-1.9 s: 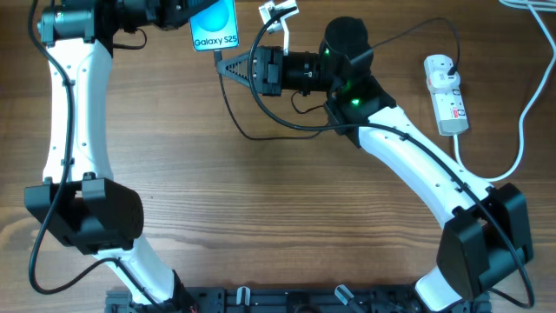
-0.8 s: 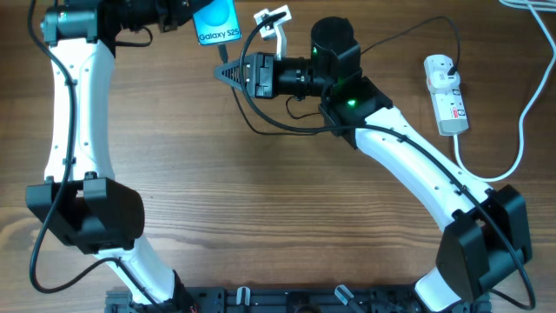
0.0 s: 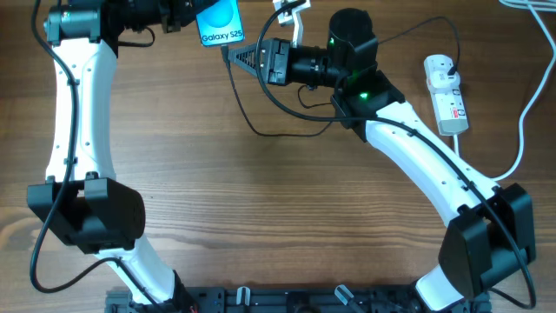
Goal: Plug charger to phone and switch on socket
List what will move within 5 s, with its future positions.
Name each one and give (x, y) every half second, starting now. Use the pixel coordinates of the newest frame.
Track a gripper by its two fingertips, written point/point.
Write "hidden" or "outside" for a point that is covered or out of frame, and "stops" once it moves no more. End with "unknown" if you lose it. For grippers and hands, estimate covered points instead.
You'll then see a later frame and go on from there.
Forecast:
blue Galaxy S25 phone: (216, 8) (217, 10) (217, 11) (217, 12) (209, 10) (266, 45) (296, 73) (302, 91) (309, 103) (309, 106) (317, 107)
black charger cable: (335, 115) (335, 116) (335, 117) (335, 118) (332, 113) (354, 99) (365, 103) (372, 114) (381, 122) (386, 123) (388, 123)
robot's left gripper: outside outside outside outside (213, 1)/(213, 1) (267, 43)/(267, 43) (309, 74)/(309, 74) (303, 91)/(304, 91) (315, 106)/(316, 105) (310, 108)/(317, 106) (304, 107)/(318, 104)
robot's right gripper: (231, 56)/(235, 55) (226, 60)/(228, 60) (223, 63)/(223, 63) (220, 63)/(220, 63) (222, 78)/(236, 79) (327, 67)/(364, 75) (392, 87)/(433, 102) stops

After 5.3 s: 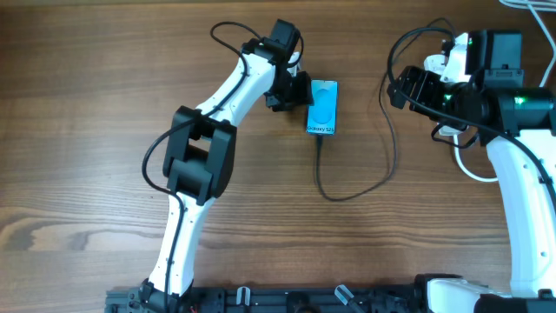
robot's left gripper: (295, 107)/(313, 103) (179, 45)/(222, 26) (149, 66)/(191, 43) stops
robot's right gripper: (390, 89)/(431, 104) (426, 68)/(472, 86) (495, 69)/(537, 98) (488, 89)/(528, 111) (484, 78)/(522, 100) (460, 88)/(491, 112) (459, 89)/(487, 115) (461, 88)/(489, 115) (459, 90)/(486, 117) stops

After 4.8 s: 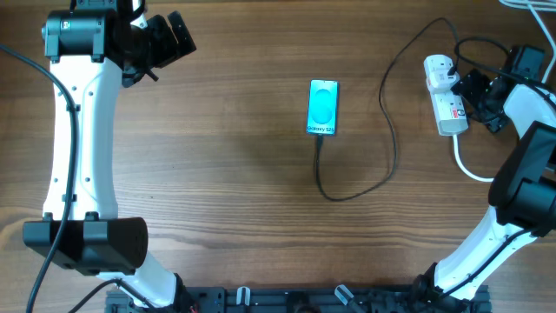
robot's left gripper: (149, 66)/(191, 43) (149, 66)/(191, 43) (149, 66)/(191, 43) (149, 66)/(191, 43) (149, 66)/(191, 43) (149, 66)/(191, 43) (149, 66)/(191, 43) (149, 68)/(191, 45) (135, 160)/(178, 140) (141, 174)/(183, 165) (152, 168)/(192, 163)
robot's right gripper: (457, 91)/(484, 117) (448, 96)/(476, 123) (432, 124)/(468, 152) (431, 138)/(453, 177) (403, 157)/(453, 151) (387, 162)/(433, 153) (387, 164)/(431, 157) stops

